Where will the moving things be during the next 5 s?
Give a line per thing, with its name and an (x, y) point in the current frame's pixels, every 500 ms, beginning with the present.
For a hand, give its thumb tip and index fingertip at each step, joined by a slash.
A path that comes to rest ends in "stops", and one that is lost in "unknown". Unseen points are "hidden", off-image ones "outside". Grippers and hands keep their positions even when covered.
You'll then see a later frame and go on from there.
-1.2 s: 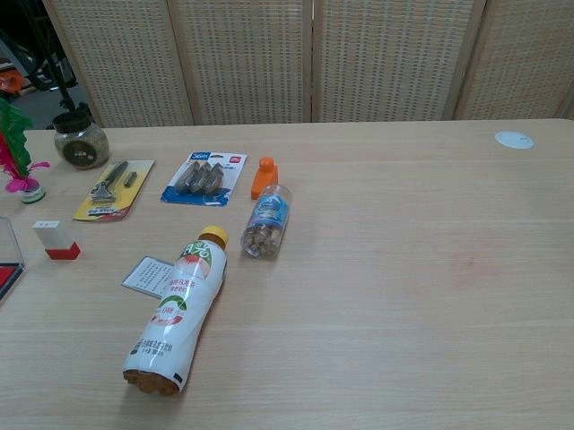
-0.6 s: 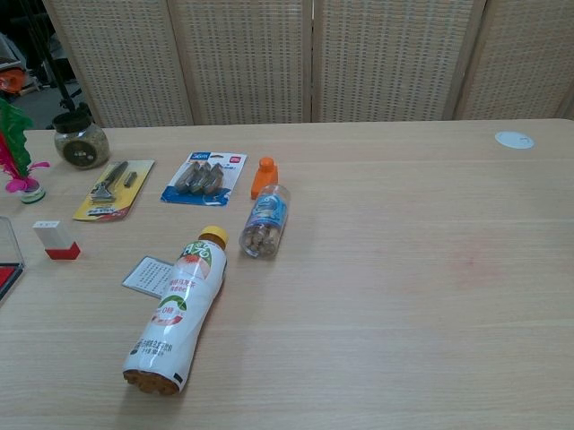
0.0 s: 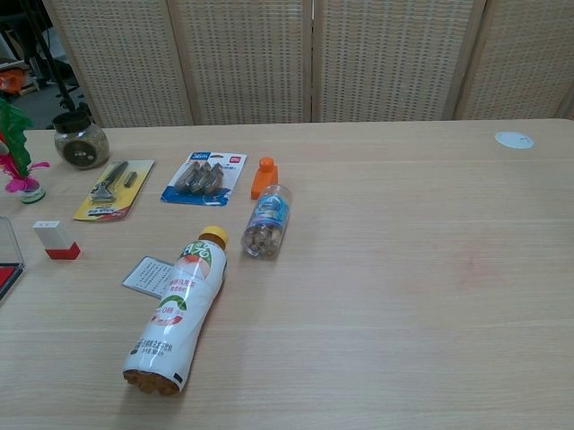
white stamp with red base: (57, 241) (57, 241) (57, 241) (57, 241) (57, 241) (60, 240) (60, 216) hidden hidden hidden hidden
left robot hand: (0, 206)/(6, 151) (12, 232)/(28, 196) (33, 224)/(42, 205) (42, 228)/(50, 211) (49, 232)/(53, 218) (52, 233)/(55, 222) (48, 209)/(53, 197) outside outside outside outside

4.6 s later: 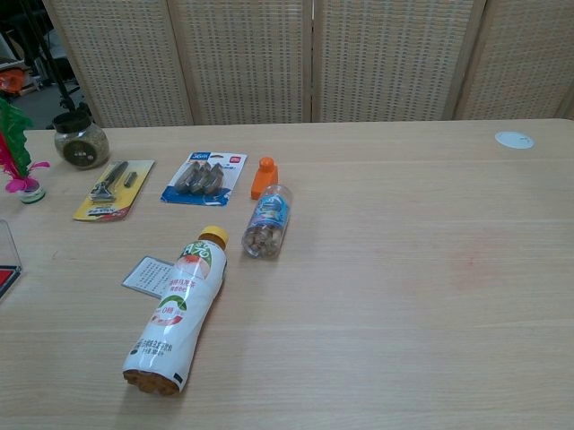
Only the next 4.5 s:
white stamp with red base: hidden hidden hidden hidden hidden (41, 251) (52, 265) (49, 266) (47, 270) (45, 272)
left robot hand: outside outside outside outside outside (30, 245)/(34, 234) (39, 259)/(44, 248) (38, 261)/(43, 250) stops

